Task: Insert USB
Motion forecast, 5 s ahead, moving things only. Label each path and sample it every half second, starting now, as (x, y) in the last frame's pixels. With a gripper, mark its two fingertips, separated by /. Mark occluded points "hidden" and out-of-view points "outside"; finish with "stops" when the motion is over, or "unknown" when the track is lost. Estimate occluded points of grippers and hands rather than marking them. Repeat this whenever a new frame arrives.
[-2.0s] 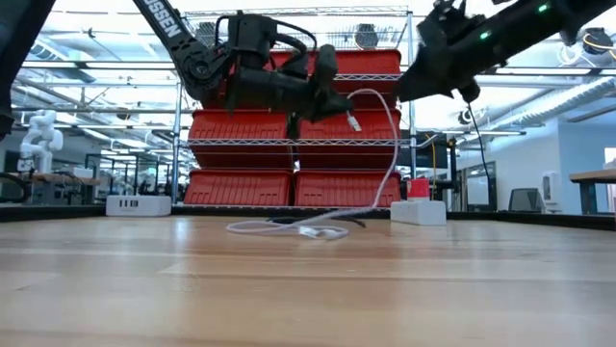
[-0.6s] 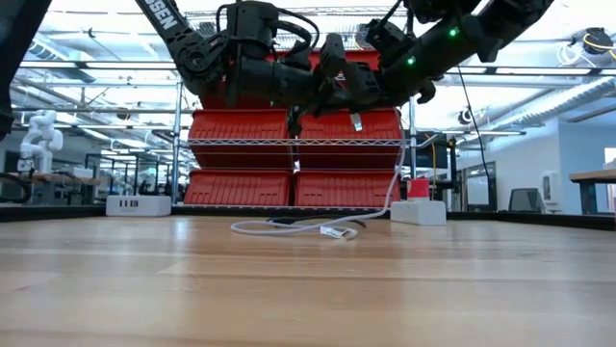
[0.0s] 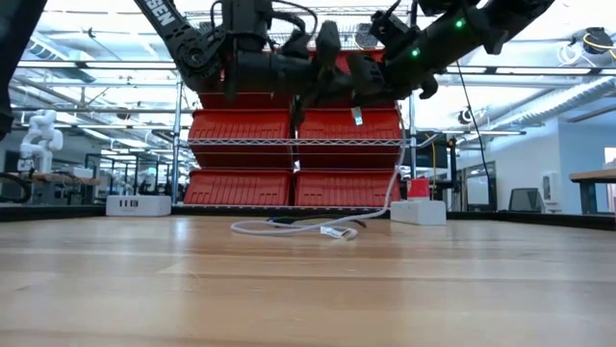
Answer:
white USB cable: (343, 194) (346, 190) (359, 201) (372, 212) (385, 223) (370, 216) (358, 210) stops
white power strip: (418, 212) (418, 212) (410, 212) (403, 211) (396, 211) (371, 211) (351, 210) stops
red USB charger: (418, 189) (418, 189) (408, 189) (399, 189) (390, 189) (365, 189) (345, 189) stops
robot's left gripper: (359, 84)/(362, 80) (345, 60)/(348, 54) (307, 87)/(306, 81) (305, 125)/(305, 119) (298, 151)/(300, 147) (298, 153)/(300, 149) (299, 152)/(300, 148) (299, 154)/(301, 149) (299, 156)/(300, 152) stops
robot's right gripper: (354, 104)/(354, 104) (362, 85)/(362, 85) (402, 112)/(402, 112) (444, 173)/(444, 173) (406, 199)/(406, 199) (350, 183)/(350, 183) (347, 157)/(347, 157) (339, 162)/(339, 162) (342, 167)/(342, 167) (341, 177)/(341, 177) (343, 182)/(343, 182)

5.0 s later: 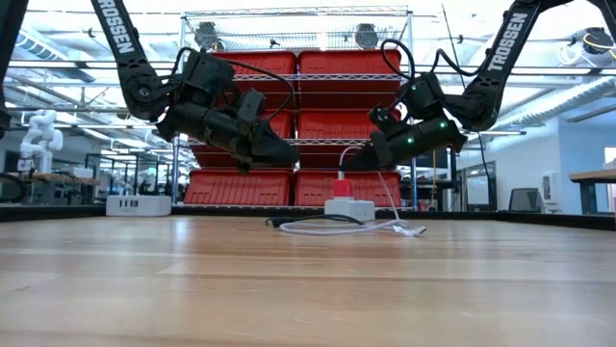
white USB cable: (354, 212) (353, 213) (352, 213) (353, 214) (354, 214) (357, 214) (358, 214) (359, 214) (362, 215) (362, 215) (372, 216)
white power strip: (349, 210) (348, 209) (348, 209) (349, 210) (351, 210) (359, 210) (363, 210) (365, 211) (372, 211) (372, 211) (397, 211)
red USB charger: (343, 189) (341, 188) (341, 188) (341, 189) (344, 189) (352, 190) (357, 190) (360, 190) (367, 190) (367, 190) (394, 190)
robot's left gripper: (297, 159)/(299, 155) (297, 159)/(299, 155) (297, 160)/(299, 155) (298, 159)/(299, 155) (298, 159)/(299, 155) (298, 159)/(299, 155) (298, 154)/(299, 150) (295, 133)/(296, 128) (291, 142)/(292, 138) (255, 153)/(258, 151) (241, 165)/(245, 163)
robot's right gripper: (343, 182)/(343, 182) (339, 181)/(339, 181) (337, 181)/(337, 182) (338, 185)/(341, 187) (339, 181)/(342, 183) (347, 168)/(354, 172) (362, 173)/(367, 178) (349, 197)/(352, 197) (391, 227)/(394, 226) (372, 202)/(374, 203) (388, 217)/(391, 216)

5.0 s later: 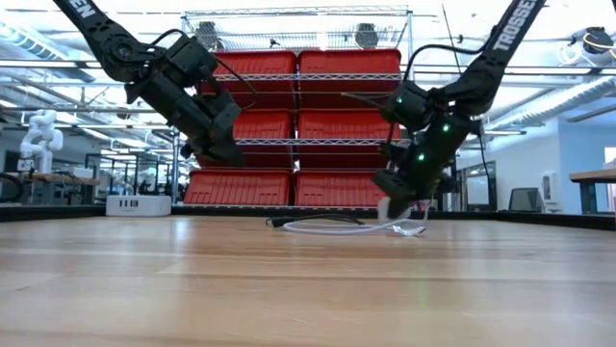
white power strip: (397, 211) (406, 211) stops
red USB charger: (394, 190) (404, 190) stops
pink USB charger: hidden hidden hidden hidden hidden hidden (347, 42) (343, 39) (337, 35) (333, 34) (332, 39)
robot's left gripper: (241, 165)/(245, 163) (248, 163)/(249, 162) (260, 149)/(260, 148) (262, 148)/(263, 139) (262, 150)/(263, 141) (277, 113)/(275, 106) (287, 49)/(283, 45) (298, 27)/(299, 30) (312, 38)/(316, 43) (313, 28)/(316, 31) (312, 47)/(317, 37)
robot's right gripper: (388, 217)/(391, 216) (435, 167)/(438, 167) (581, 151)/(586, 166) outside outside (497, 176)/(498, 182) (353, 47)/(355, 59) (338, 20)/(339, 33) (330, 20)/(330, 34) stops

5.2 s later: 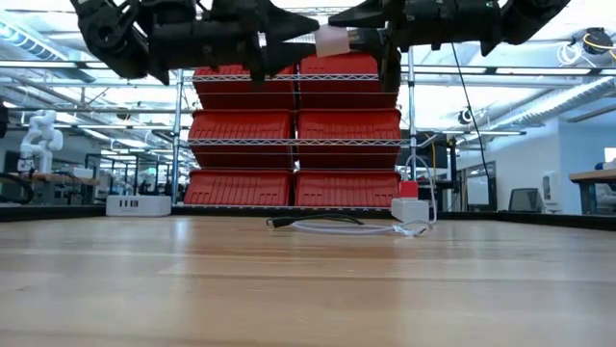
pink USB charger: (332, 40) (333, 40) (331, 40) (303, 61) (234, 113) (171, 159) (144, 179) (144, 178) (144, 178) (143, 184) (163, 184)
white power strip with USB ports: (139, 205) (139, 205) (139, 205) (139, 205) (139, 205) (139, 205) (139, 205) (139, 205) (139, 205) (139, 205) (163, 207)
robot's left gripper: (316, 46)/(319, 24) (332, 43)/(334, 16) (345, 40)/(347, 26) (319, 61)/(321, 50) (223, 117)/(228, 118) (160, 164)/(168, 168) (144, 183)/(155, 186) (139, 181)/(150, 183) (138, 181)/(149, 183) (137, 192)/(149, 195) (161, 199)/(172, 200)
robot's right gripper: (329, 24)/(330, 36) (329, 23)/(330, 34) (330, 23)/(330, 33) (345, 9)/(347, 35) (358, 50)/(360, 62) (358, 61)/(359, 61) (359, 62)/(359, 62) (360, 65)/(360, 65) (360, 66)/(360, 66) (361, 69)/(361, 69) (362, 71)/(362, 71)

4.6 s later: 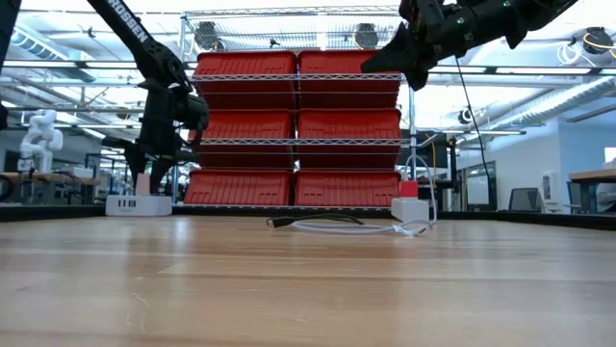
pink USB charger: (143, 185) (167, 184) (171, 184) (186, 185) (186, 185) (186, 185) (186, 185) (186, 185) (189, 185) stops
white power strip with USB ports: (139, 205) (169, 207) (172, 207) (179, 207) (179, 207) (179, 207) (179, 207) (179, 207) (182, 207) stops
robot's left gripper: (139, 193)/(150, 196) (163, 199)/(174, 200) (161, 208)/(177, 210) (176, 183)/(190, 185) (183, 163)/(197, 164) (179, 166)/(192, 167) (183, 164)/(184, 164) (179, 170)/(179, 170) (181, 175)/(181, 175) (198, 162)/(198, 162) (253, 125)/(253, 125)
robot's right gripper: (361, 69)/(361, 69) (362, 71)/(362, 71) (363, 70)/(363, 70) (363, 71)/(363, 71) (364, 74)/(364, 74) (364, 74)/(364, 74) (364, 75)/(364, 75) (365, 75)/(365, 75) (366, 79)/(366, 79) (359, 91)/(360, 96) (335, 108)/(336, 118)

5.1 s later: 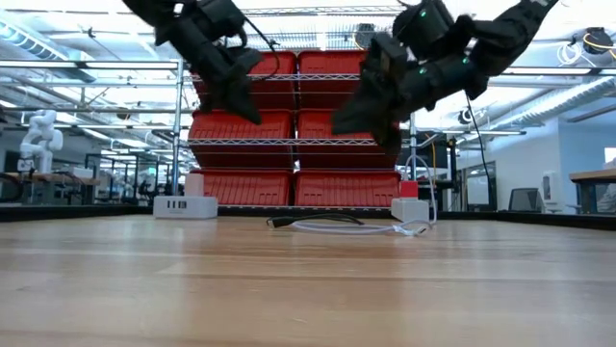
black USB cable: (314, 221) (314, 221) (306, 220) (303, 220) (301, 220) (304, 220) (301, 207) (295, 205) (294, 220) stops
robot's left gripper: (258, 122)/(258, 122) (237, 133)/(237, 133) (204, 167)/(205, 167) (223, 205)/(229, 201) (235, 217)/(248, 209) (243, 240)/(254, 236) (251, 215)/(251, 215) (252, 125)/(252, 125) (241, 117)/(241, 117) (230, 121)/(230, 121) (227, 123)/(227, 123)
robot's right gripper: (329, 119)/(331, 128) (293, 172)/(297, 177) (262, 225)/(264, 226) (275, 217)/(276, 218) (313, 166)/(315, 167) (329, 162)/(331, 163) (336, 163)/(337, 164) (322, 115)/(324, 117) (290, 136)/(294, 143) (296, 184)/(304, 185) (314, 221)/(322, 221)

